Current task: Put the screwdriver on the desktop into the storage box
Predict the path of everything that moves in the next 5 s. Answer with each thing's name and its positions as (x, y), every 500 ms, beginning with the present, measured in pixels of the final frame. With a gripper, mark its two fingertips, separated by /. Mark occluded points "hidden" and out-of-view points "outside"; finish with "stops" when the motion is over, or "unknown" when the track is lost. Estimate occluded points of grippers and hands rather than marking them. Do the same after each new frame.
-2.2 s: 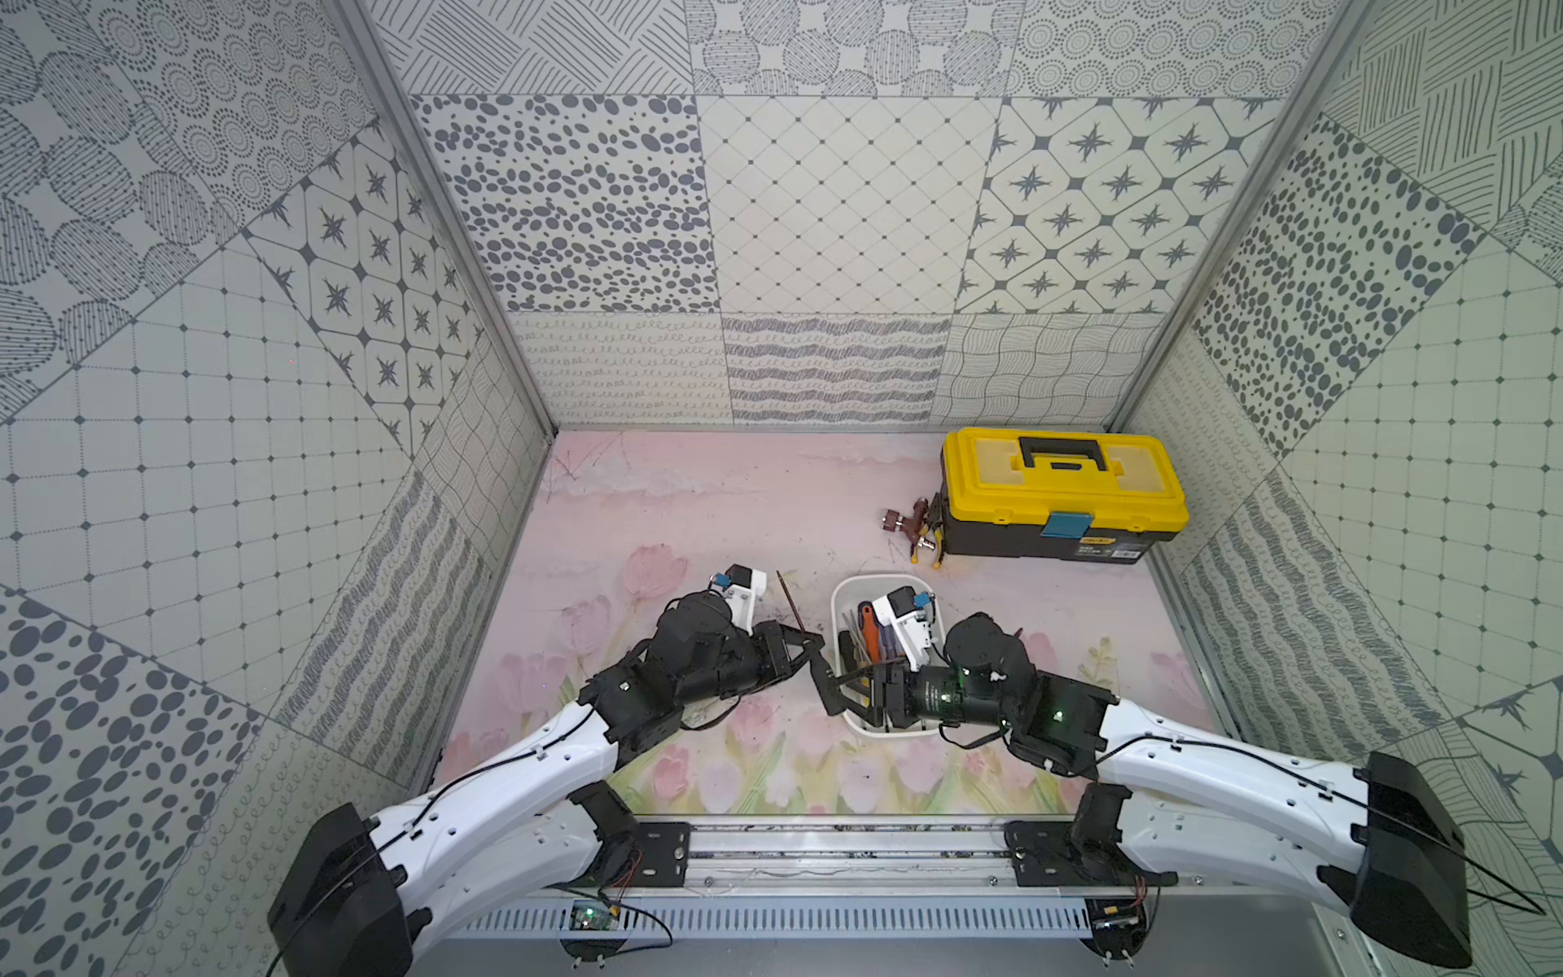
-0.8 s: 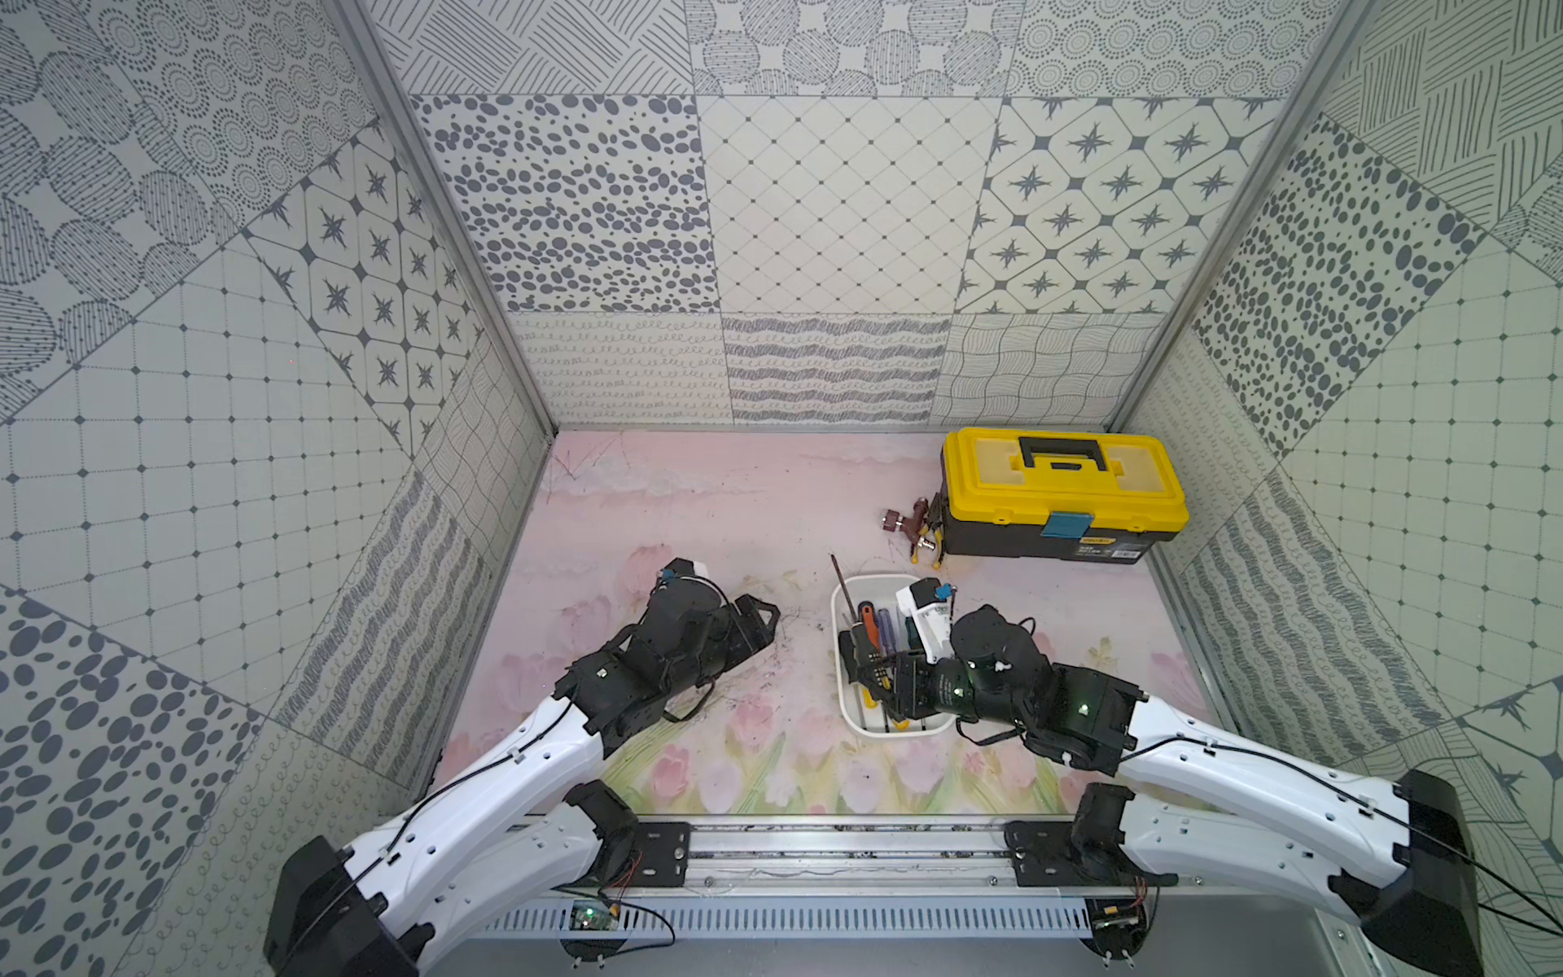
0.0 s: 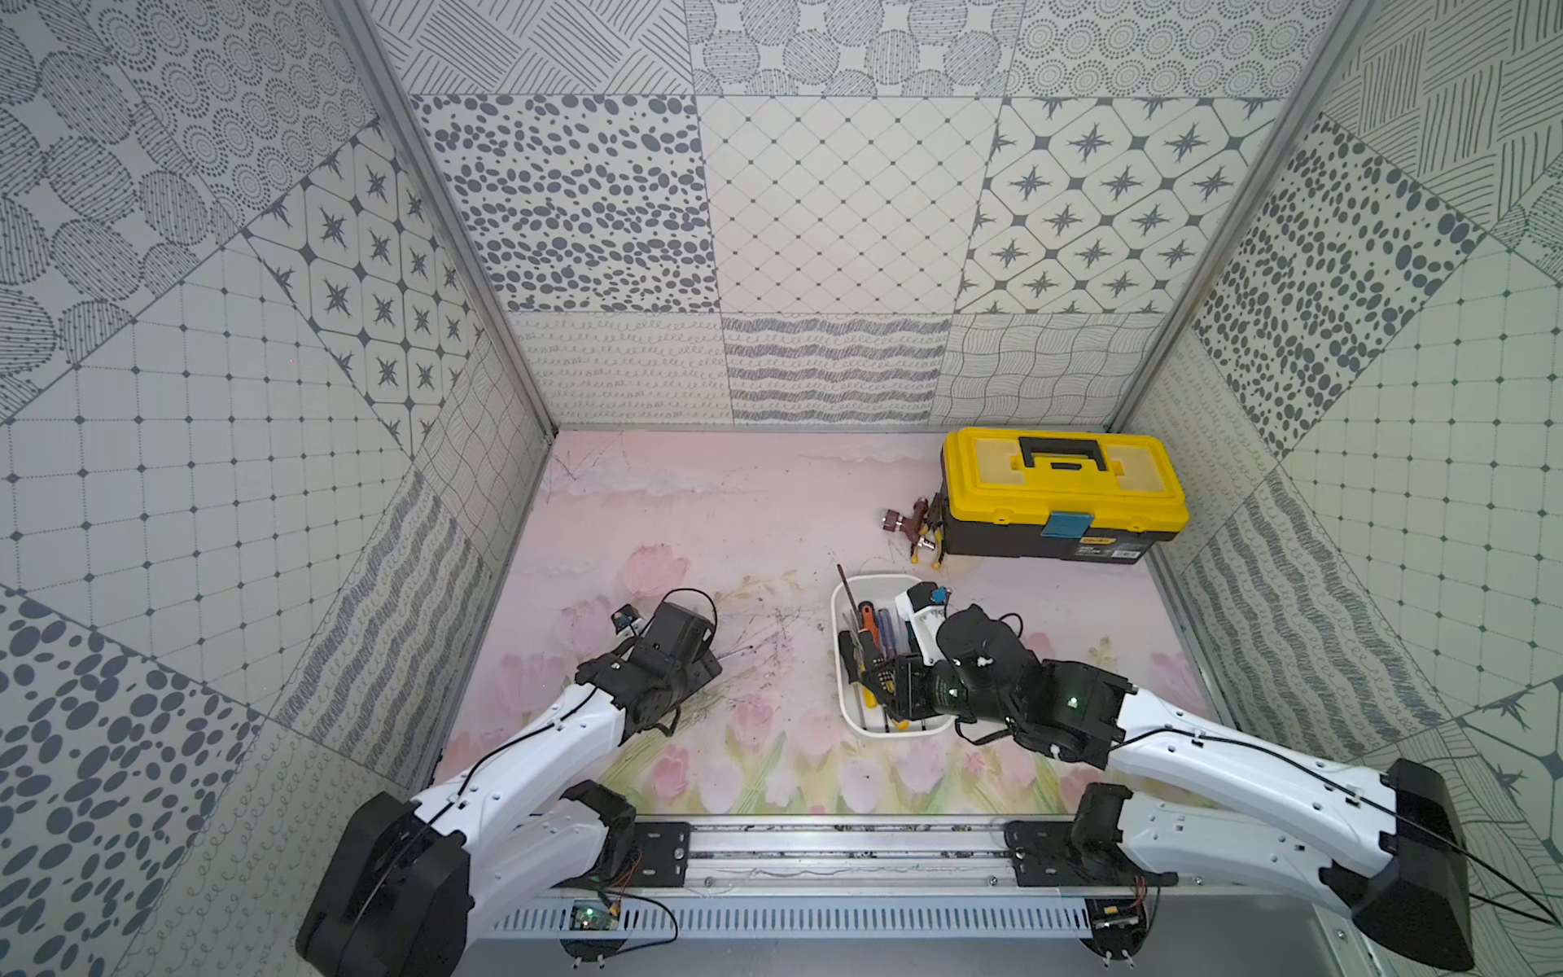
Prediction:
orange and black screwdriver: hidden hidden hidden hidden hidden hidden (699, 700) (727, 683) (755, 667) (784, 665) (789, 652)
left gripper: (711, 657)/(699, 684) (711, 661)/(695, 688) (710, 668)/(690, 695) (707, 676)/(685, 702) (702, 685)/(682, 705) (698, 689)/(684, 702) (702, 685)/(690, 695) (729, 663)/(720, 675) (757, 642)/(750, 655) (789, 639)/(784, 651) (793, 629)/(789, 642)
right gripper: (867, 669)/(874, 689) (880, 674)/(885, 697) (882, 674)/(887, 699) (882, 674)/(887, 699) (882, 674)/(887, 699) (884, 673)/(888, 699) (890, 666)/(892, 701) (882, 664)/(885, 701) (874, 662)/(877, 701) (814, 694)/(826, 713) (795, 688)/(805, 704)

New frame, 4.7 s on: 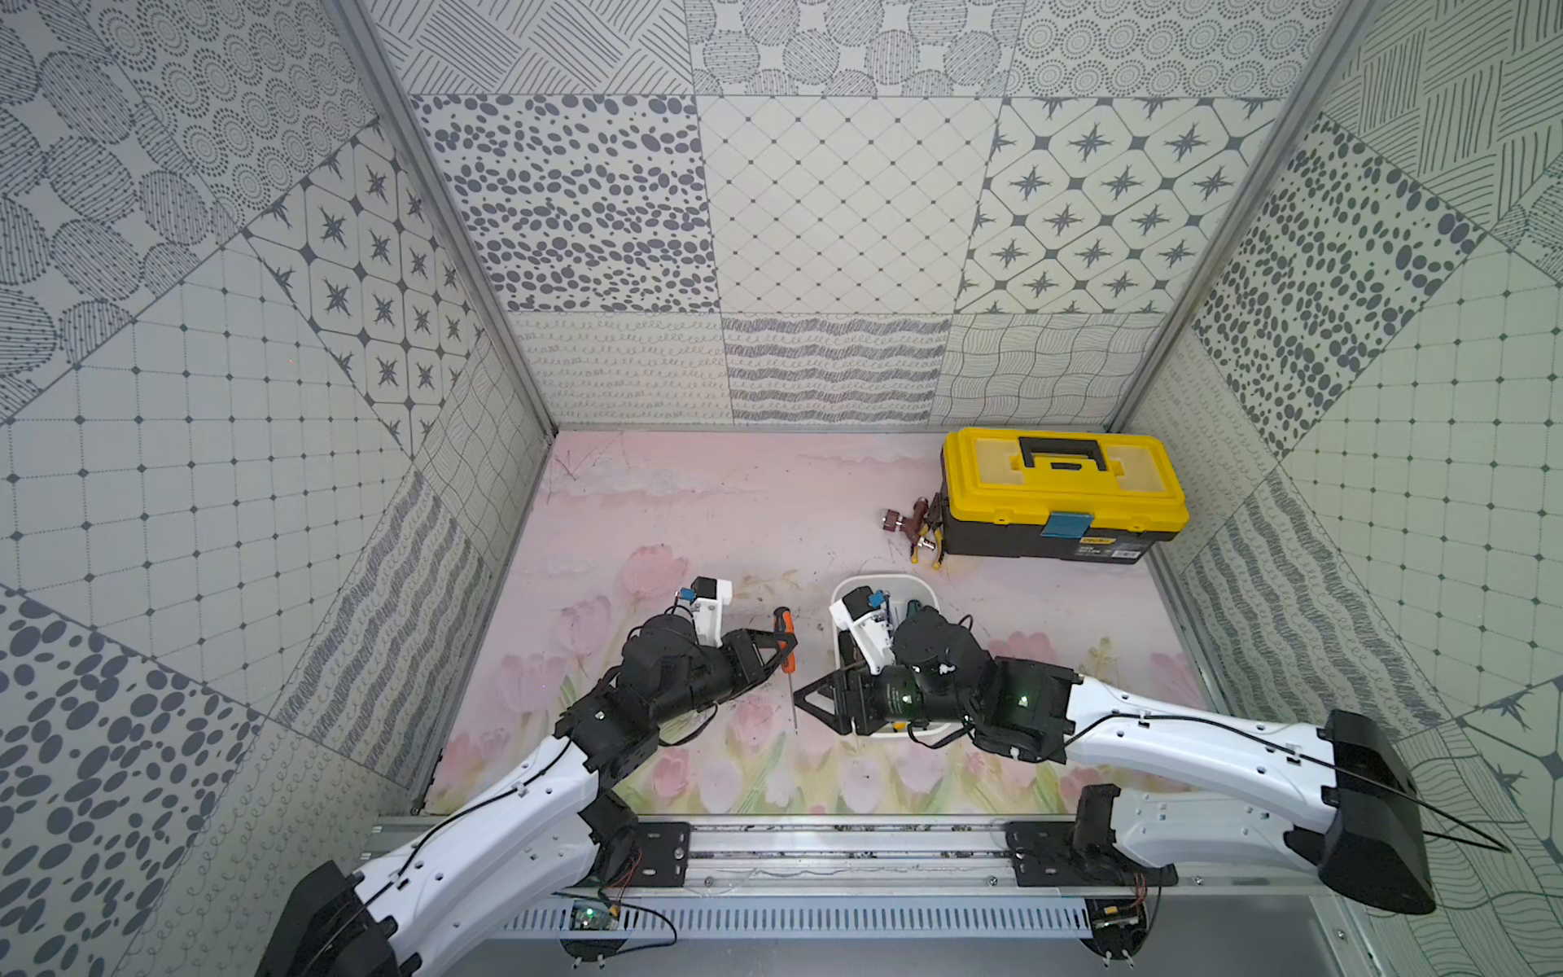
orange and black screwdriver: (789, 662) (789, 645) (790, 638) (806, 635) (830, 633) (827, 640) (827, 644) (819, 657) (826, 650) (826, 641) (861, 630)
left gripper: (794, 637)/(789, 650) (792, 624)/(789, 636) (791, 619)/(789, 633) (799, 614)/(795, 631) (814, 607)/(808, 627) (822, 617)/(817, 635) (825, 624)/(820, 639) (821, 640)/(814, 653) (830, 636)/(827, 647) (833, 631)/(828, 643) (839, 613)/(834, 627)
right gripper: (796, 691)/(808, 708) (794, 685)/(803, 701) (794, 684)/(798, 695) (807, 680)/(809, 689) (834, 675)/(838, 686) (838, 682)/(845, 692) (842, 686)/(847, 696) (859, 672)/(866, 692) (844, 685)/(852, 699) (840, 687)/(845, 699) (864, 669)/(870, 683)

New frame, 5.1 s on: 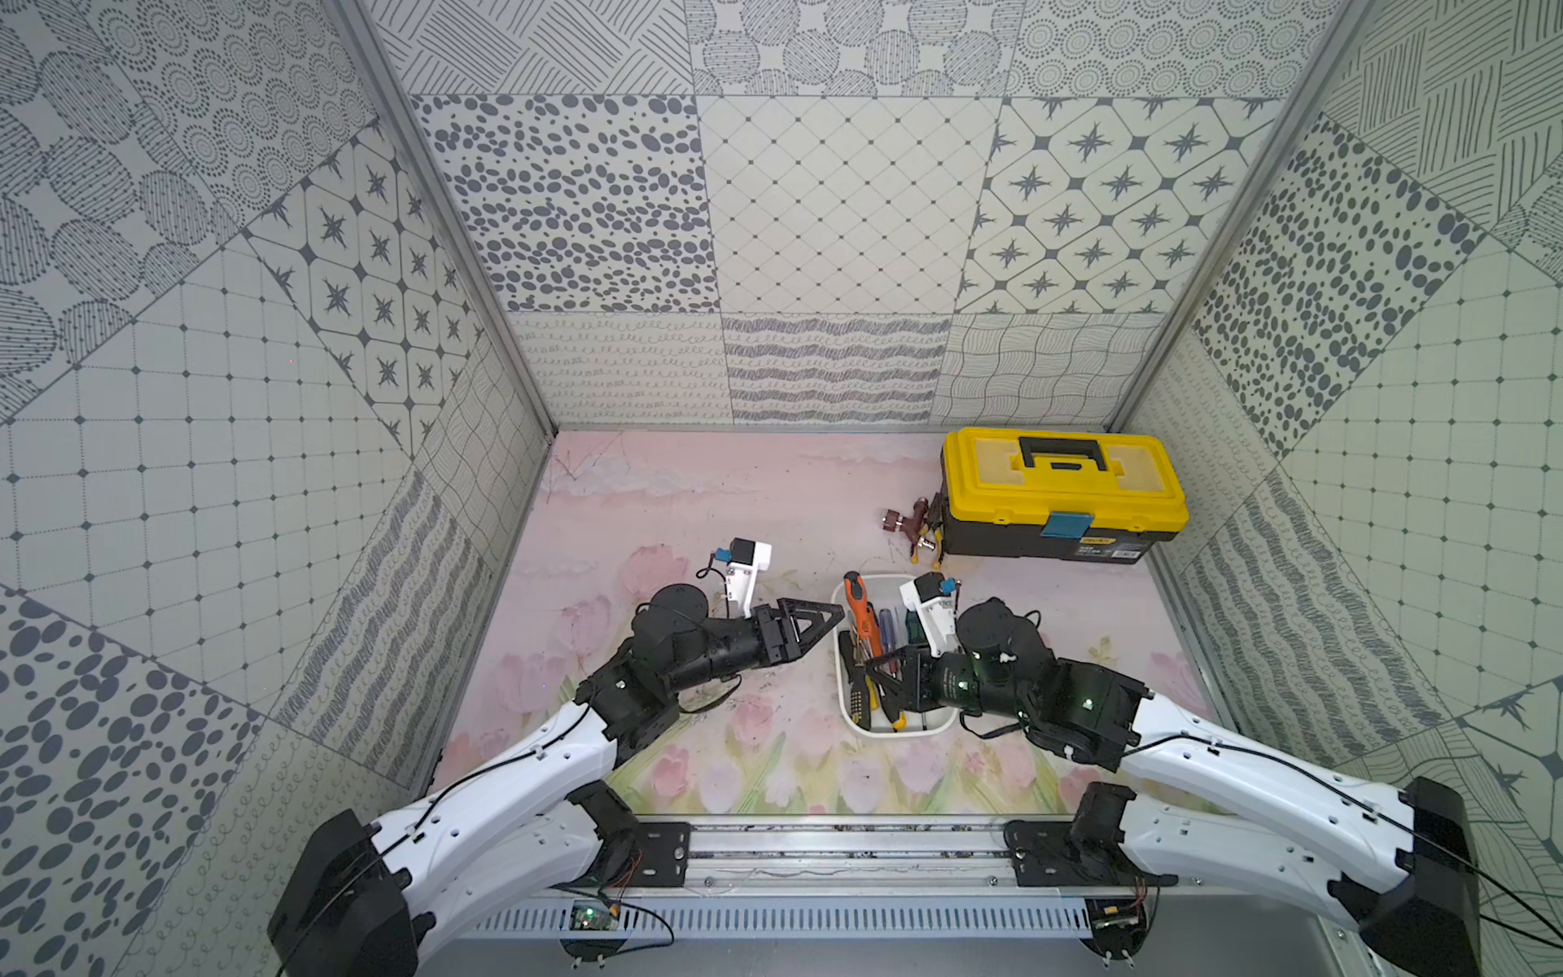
orange and black screwdriver: (869, 628) (891, 628) (912, 628) (928, 628) (928, 628) (925, 631) (922, 634) (920, 637) (918, 640) (916, 642) (911, 653)
left gripper: (840, 608)/(835, 623) (839, 619)/(833, 638) (838, 630)/(830, 653) (838, 637)/(828, 664) stops
right gripper: (869, 664)/(877, 679) (891, 663)/(897, 680) (912, 663)/(918, 681) (928, 662)/(933, 681) (928, 662)/(933, 681) (925, 662)/(930, 681) (922, 663)/(927, 683) (919, 665)/(924, 684) (916, 666)/(923, 684) (913, 667)/(921, 684) (902, 671)/(913, 683)

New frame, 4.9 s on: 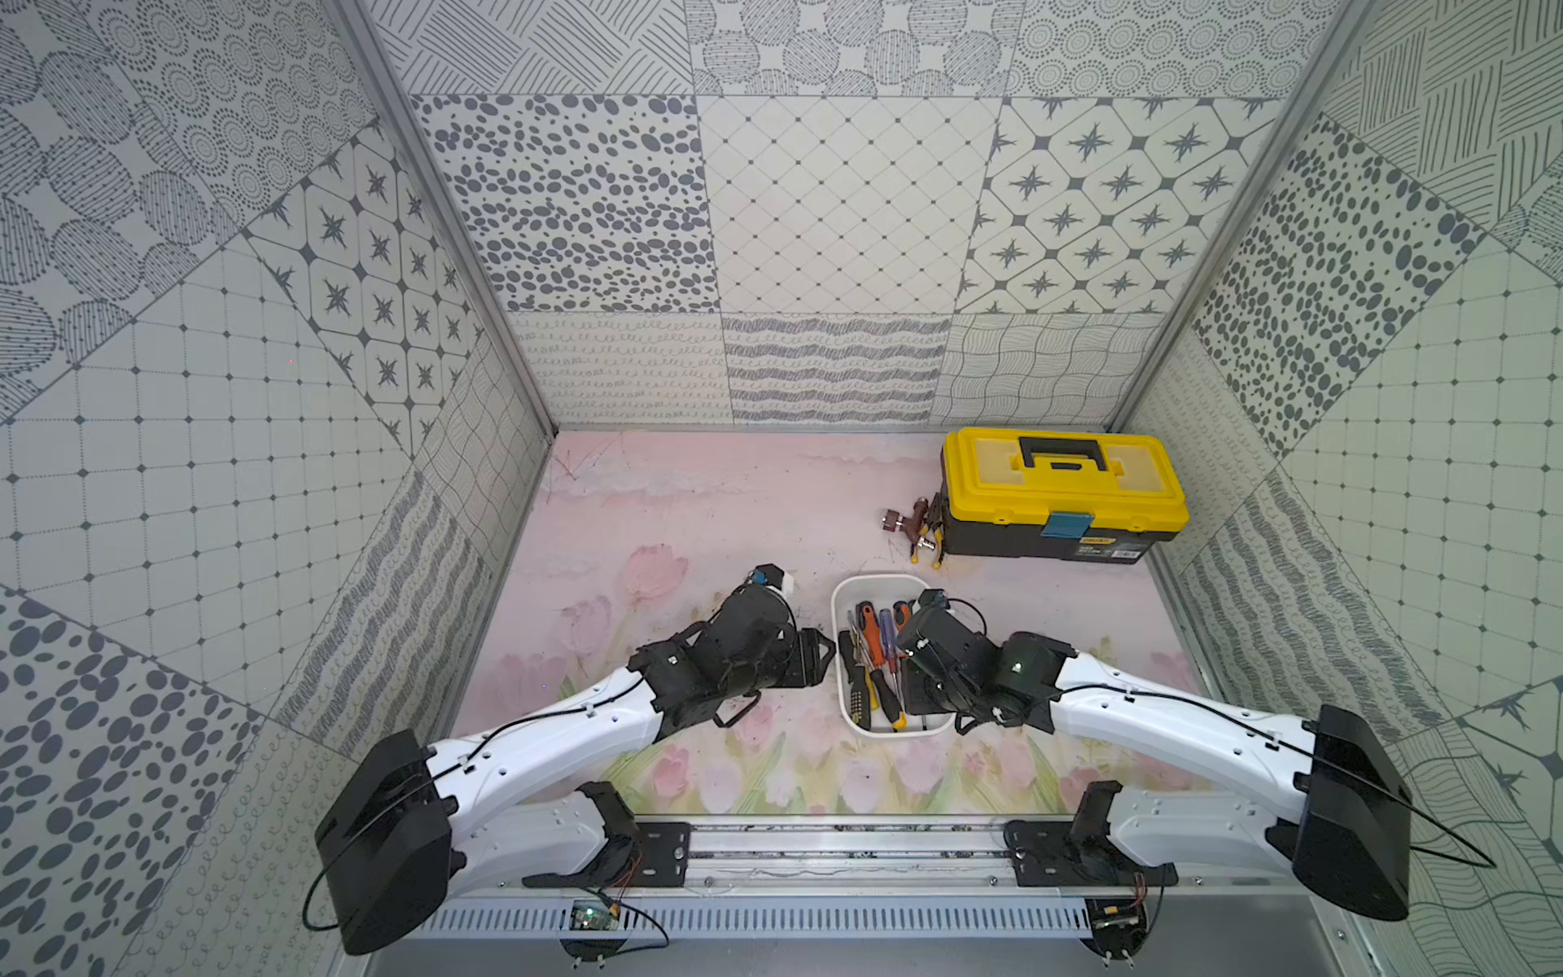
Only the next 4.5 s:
left gripper: (835, 642)/(825, 667) (835, 644)/(825, 668) (835, 646)/(825, 670) (835, 647)/(825, 672) (835, 647)/(825, 672) (840, 632)/(831, 660) (834, 572)/(821, 597) (764, 540)/(720, 545) (686, 594)/(601, 603) (686, 579)/(606, 590)
right gripper: (904, 672)/(913, 684) (899, 669)/(913, 680) (896, 667)/(913, 677) (895, 667)/(914, 677) (893, 665)/(916, 678) (903, 648)/(924, 673) (950, 613)/(968, 633) (1015, 602)/(1039, 569) (1023, 611)/(1045, 581) (1010, 594)/(1037, 566)

